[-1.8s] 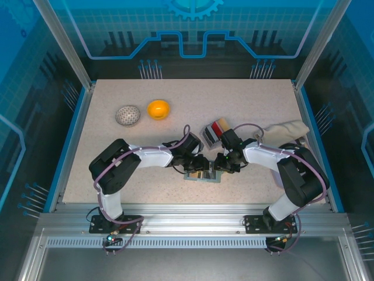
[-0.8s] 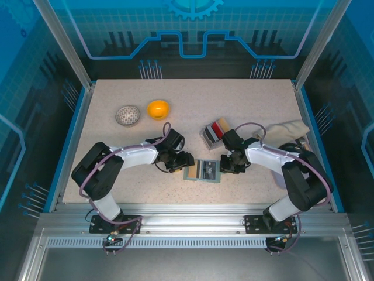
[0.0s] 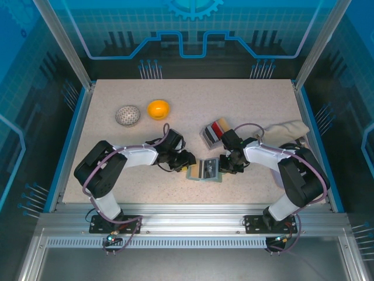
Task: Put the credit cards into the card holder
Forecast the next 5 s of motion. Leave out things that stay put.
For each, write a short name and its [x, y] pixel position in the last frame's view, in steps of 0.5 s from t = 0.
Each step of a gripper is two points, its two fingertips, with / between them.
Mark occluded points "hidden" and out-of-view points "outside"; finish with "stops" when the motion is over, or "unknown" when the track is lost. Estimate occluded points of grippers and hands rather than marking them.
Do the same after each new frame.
robot's left gripper: [189, 168]/[195, 165] [198, 162]/[202, 160] [208, 168]/[214, 167] [208, 168]/[214, 167] [209, 168]/[214, 167] [209, 168]/[214, 167] [209, 168]/[214, 167] [201, 163]/[209, 162] [199, 170]/[207, 169] stops
robot's right gripper: [222, 171]/[225, 171] [222, 171]/[225, 171] [227, 167]/[232, 168] [228, 167]/[231, 168] [229, 169]/[231, 169] [228, 170]/[231, 171] [230, 170]/[230, 170] [229, 169]/[229, 169] [227, 168]/[227, 168] [220, 167]/[220, 167] [215, 167]/[215, 167]

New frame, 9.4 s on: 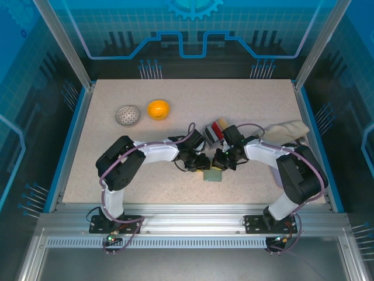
robot's right gripper: [214, 168]/[214, 168] [213, 167]/[213, 167] [213, 170]/[213, 170] [217, 164]/[220, 165] [215, 168]/[221, 168] [222, 165]/[222, 165] [221, 168]/[221, 168] [219, 166]/[219, 166] [219, 166]/[219, 166] stops

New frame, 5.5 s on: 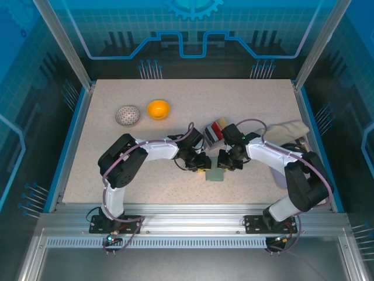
robot's left gripper: [205, 171]/[210, 170] [196, 170]/[202, 168] [188, 168]/[194, 166] [188, 168]/[194, 166] [195, 168]/[201, 166] [199, 169]/[203, 167] stops
robot's right gripper: [220, 167]/[223, 168] [216, 165]/[222, 165] [218, 167]/[221, 167] [220, 166]/[220, 166] [215, 166]/[215, 166] stops

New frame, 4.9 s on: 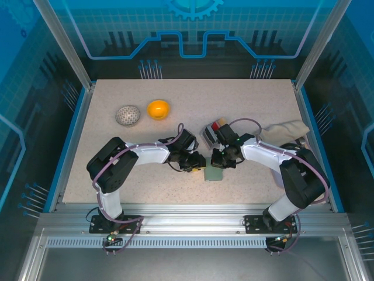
robot's left gripper: [200, 169]/[205, 167] [200, 169]/[205, 167] [200, 169]/[205, 167] [200, 170]/[205, 168] [200, 169]/[205, 167] [201, 169]/[206, 167] [200, 170]/[205, 168] [196, 167]/[201, 166] [193, 161]/[199, 159] [142, 137]/[161, 131] [116, 141]/[136, 137]
robot's right gripper: [215, 165]/[215, 165] [215, 167]/[215, 167] [215, 168]/[215, 168] [217, 169]/[217, 169] [217, 171]/[217, 171] [218, 171]/[218, 171] [216, 172]/[216, 172] [214, 169]/[216, 170] [206, 155]/[211, 156] [244, 138]/[265, 138] [243, 136]/[263, 134]

